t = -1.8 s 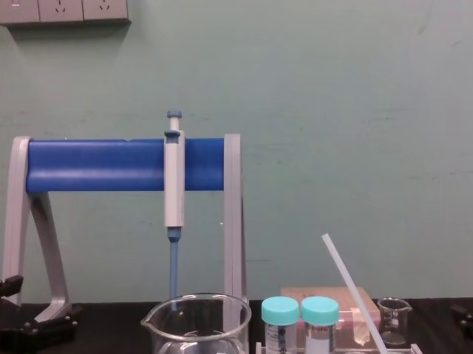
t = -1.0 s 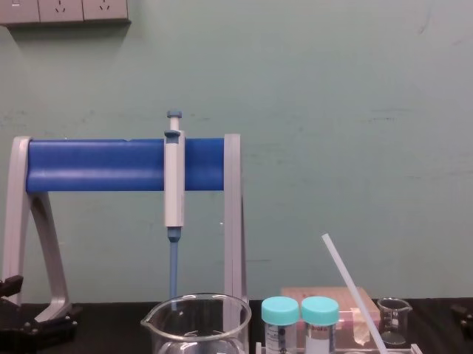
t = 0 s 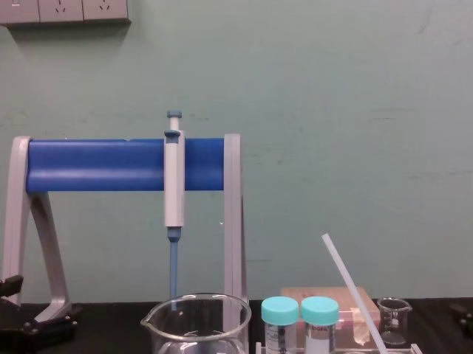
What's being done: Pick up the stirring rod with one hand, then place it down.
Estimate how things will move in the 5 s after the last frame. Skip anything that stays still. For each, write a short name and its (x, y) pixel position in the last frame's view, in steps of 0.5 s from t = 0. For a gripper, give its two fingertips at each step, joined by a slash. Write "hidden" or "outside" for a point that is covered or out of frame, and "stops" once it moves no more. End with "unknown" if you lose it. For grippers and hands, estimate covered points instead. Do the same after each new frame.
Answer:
white stirring rod: (370, 323) (370, 323) (370, 323) (370, 323) (370, 323) (370, 323) (370, 323) (372, 322) (376, 321) (379, 298) (379, 243)
right black gripper: (452, 310)/(472, 286) (414, 262)/(451, 252) (377, 228)/(425, 228) (344, 251)/(388, 243) (323, 265)/(364, 253) (322, 268)/(359, 256) (320, 270)/(354, 258) (324, 270)/(350, 260) (333, 267)/(347, 261) (340, 241)/(348, 238) (346, 181)/(355, 177)

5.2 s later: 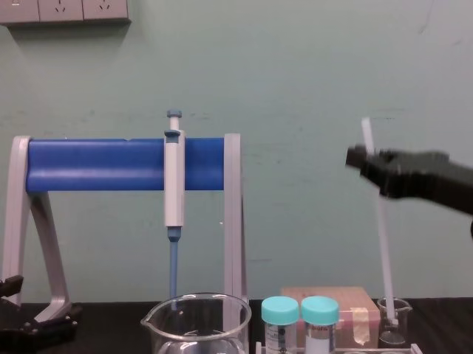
white stirring rod: (379, 221) (383, 204) (387, 188) (387, 178) (383, 180) (380, 182) (377, 184) (375, 187) (372, 195) (363, 228) (369, 250)
right black gripper: (349, 157)/(358, 153) (354, 140)/(364, 136) (359, 122)/(370, 119) (360, 113)/(371, 110) (357, 115)/(367, 112) (353, 118)/(364, 114) (350, 119)/(361, 115) (348, 122)/(359, 118) (345, 130)/(355, 127) (333, 162)/(343, 158) (337, 182)/(346, 179)

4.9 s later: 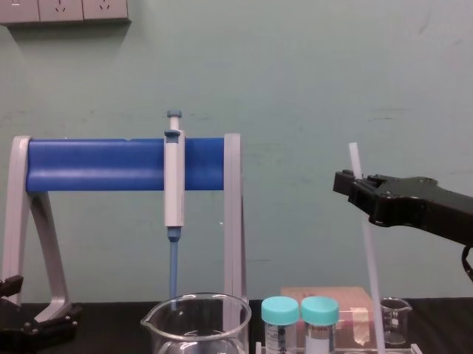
white stirring rod: (368, 250) (375, 251) (377, 263) (379, 275) (380, 285) (381, 297) (381, 308) (380, 312) (375, 316) (370, 323) (370, 323)
right black gripper: (336, 182)/(345, 178) (342, 184)/(352, 180) (345, 196)/(355, 192) (348, 208)/(358, 204) (349, 219)/(358, 215) (349, 231)/(358, 227) (348, 244)/(358, 240) (346, 250)/(356, 246) (339, 251)/(358, 244) (326, 253)/(367, 240) (340, 218)/(390, 206)

